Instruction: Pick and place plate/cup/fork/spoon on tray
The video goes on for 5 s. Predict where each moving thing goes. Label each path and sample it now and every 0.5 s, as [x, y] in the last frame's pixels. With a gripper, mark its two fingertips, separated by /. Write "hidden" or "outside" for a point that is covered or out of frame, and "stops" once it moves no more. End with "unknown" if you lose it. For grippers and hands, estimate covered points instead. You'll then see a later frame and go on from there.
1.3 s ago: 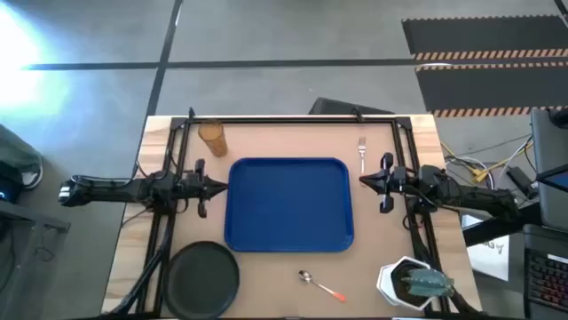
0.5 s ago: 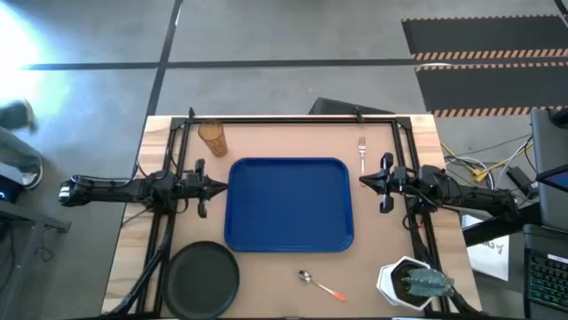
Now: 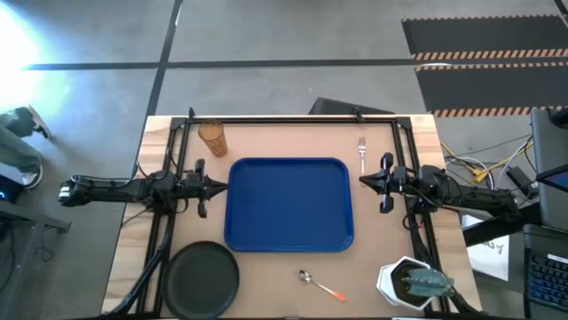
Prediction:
left gripper: [228, 185]/[228, 187] [228, 185]/[228, 186] [228, 184]/[228, 186] [226, 182]/[226, 184] [218, 172]/[218, 175] [210, 163]/[210, 166] [207, 145]/[208, 156] [206, 133]/[207, 149] [210, 131]/[206, 149] [212, 130]/[206, 149] [215, 131]/[206, 147]

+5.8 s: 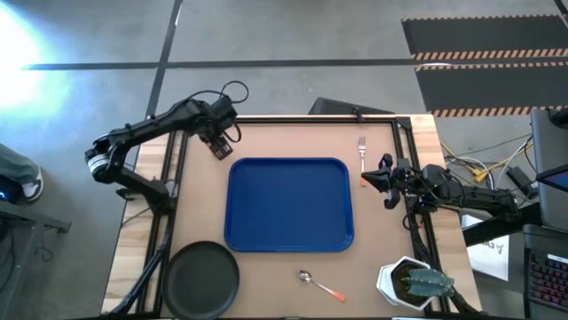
amber translucent cup: [213, 139] [214, 140] [243, 144] [268, 150] [287, 158] [306, 166] [267, 170] [250, 177] [250, 180] stops
left gripper: [220, 132]/[207, 145] [221, 134]/[209, 147] [246, 136]/[238, 152] [268, 141]/[262, 157] [287, 148]/[281, 165] [305, 156]/[300, 172] [267, 160]/[264, 177] [252, 167]/[247, 184] [251, 170]/[247, 187] stops

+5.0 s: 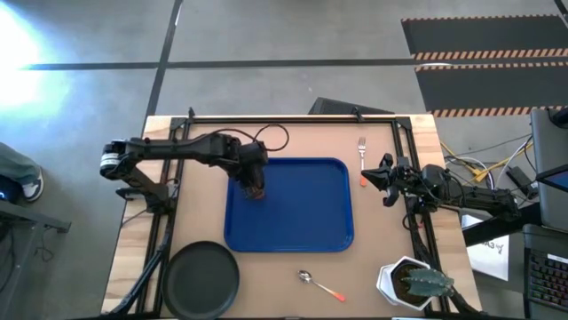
left gripper: [254, 171]/[250, 188] [254, 166]/[249, 188] [260, 163]/[255, 184] [246, 153]/[244, 170] [234, 149]/[237, 159] [212, 141]/[216, 149] [187, 131]/[191, 140] [186, 135]/[189, 142] stops
right gripper: [360, 172]/[360, 173] [360, 172]/[360, 173] [366, 167]/[366, 168] [368, 164]/[368, 166] [366, 162]/[366, 164] [360, 163]/[364, 167] [354, 164]/[362, 171] [357, 159]/[367, 163] [360, 162]/[368, 164] stops

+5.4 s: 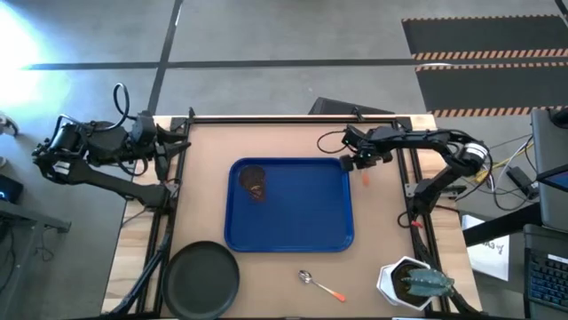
fork with orange handle: [364, 161] [357, 164] [340, 194] [333, 211] stops
right gripper: [362, 162]/[366, 163] [355, 168]/[359, 169] [338, 199]/[343, 199] [331, 213]/[336, 213] [335, 212]/[338, 212] [333, 212]/[339, 211] [330, 211]/[340, 210] [324, 216]/[335, 213] [322, 260]/[330, 253] [320, 279]/[328, 271] [316, 284]/[324, 275]

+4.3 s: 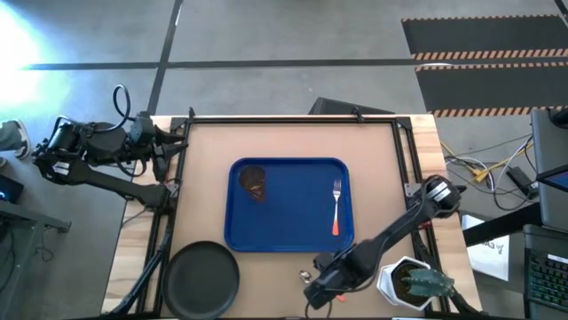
right gripper: [322, 275]/[330, 268] [317, 284]/[325, 276] [316, 283]/[324, 275] [315, 282]/[322, 274] [314, 279]/[321, 272] [315, 279]/[322, 272] [315, 279]/[322, 271] [313, 281]/[321, 272] [314, 283]/[321, 276] [316, 282]/[319, 278] [313, 280]/[316, 277]

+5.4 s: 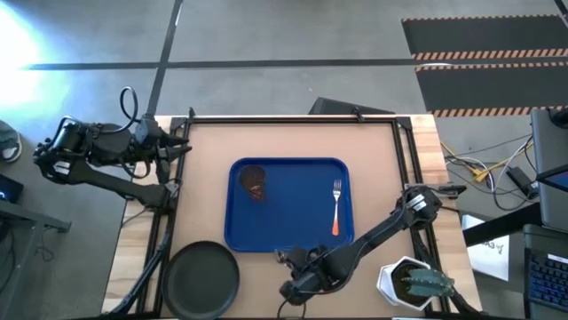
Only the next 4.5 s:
spoon with orange handle: [298, 269] [305, 248] [313, 227] [319, 211] stops
right gripper: [297, 271]/[300, 268] [304, 250]/[308, 247] [311, 228]/[315, 226] [317, 211]/[322, 210] [319, 212]/[323, 211] stops

